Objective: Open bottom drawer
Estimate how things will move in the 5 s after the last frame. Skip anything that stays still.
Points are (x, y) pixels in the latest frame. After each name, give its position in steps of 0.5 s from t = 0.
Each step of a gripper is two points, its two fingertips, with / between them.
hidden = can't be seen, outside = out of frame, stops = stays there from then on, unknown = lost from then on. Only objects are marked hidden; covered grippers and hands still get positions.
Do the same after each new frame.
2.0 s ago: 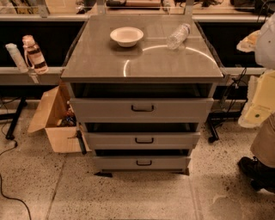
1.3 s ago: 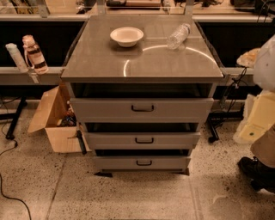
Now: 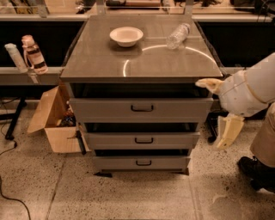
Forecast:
robot gripper: (196, 83)/(217, 149) (191, 89)/(216, 151) (186, 99)/(210, 157) (180, 112)/(204, 167) (179, 122)/(200, 175) (178, 125)/(192, 179) (177, 126)/(189, 180) (174, 128)/(186, 181) (169, 131)/(183, 182) (165, 135)/(179, 184) (164, 140)/(176, 187)

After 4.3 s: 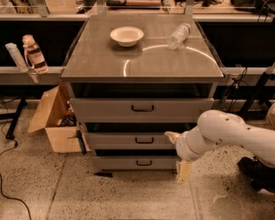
robot gripper: (165, 134)/(180, 183) (164, 138)/(177, 186) (161, 139)/(170, 185) (158, 140)/(165, 183) (158, 141)/(164, 184) (161, 149)/(167, 188) (163, 154)/(168, 191) (163, 156)/(165, 191) (161, 155)/(162, 189) (160, 153)/(164, 187) (159, 152)/(163, 185)

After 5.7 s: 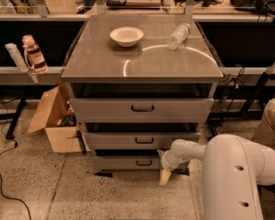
grey drawer with black handle: (142, 160) (142, 160) (142, 160) (142, 160) (142, 160) (142, 160) (142, 160) (142, 161) (142, 162) (142, 163) (142, 167)
robot gripper: (158, 150)/(162, 184) (156, 151)/(158, 184) (155, 151)/(157, 183) (154, 150)/(156, 182) (153, 150)/(154, 180) (152, 152)/(153, 179) (151, 154)/(152, 174) (151, 156)/(151, 172) (151, 157)/(151, 170) (151, 160)/(152, 172) (152, 168)/(153, 176)

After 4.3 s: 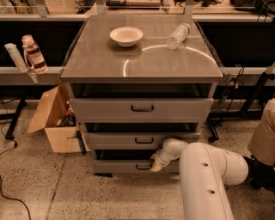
grey drawer with black handle: (142, 162) (142, 166) (142, 167) stops
robot gripper: (151, 158)/(151, 170) (152, 165)/(152, 174) (153, 167)/(153, 177) (154, 167)/(154, 179) (155, 167)/(155, 180) (155, 171)/(156, 187) (156, 174)/(157, 193) (156, 178)/(157, 196) (158, 172)/(159, 200) (158, 164)/(159, 197) (157, 164)/(158, 192)

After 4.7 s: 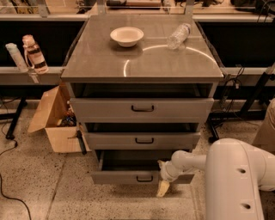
robot gripper: (159, 162)/(159, 196) (157, 165)/(157, 189) (155, 168)/(156, 183) (154, 169)/(155, 179) (155, 164)/(156, 184) (156, 160)/(156, 187) (157, 157)/(156, 190) (155, 160)/(155, 188) (153, 166)/(154, 183) (153, 168)/(154, 182) (153, 170)/(154, 180)

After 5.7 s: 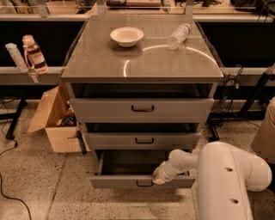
grey drawer with black handle: (143, 170) (143, 173) (143, 174) stops
robot gripper: (153, 174)/(154, 182) (154, 180)/(155, 188) (155, 183)/(156, 190) (155, 183)/(156, 190) (156, 182)/(156, 190) (158, 179)/(157, 194) (160, 169)/(159, 203) (159, 174)/(158, 198) (157, 179)/(157, 193) (156, 183)/(157, 191) (157, 186)/(157, 194)

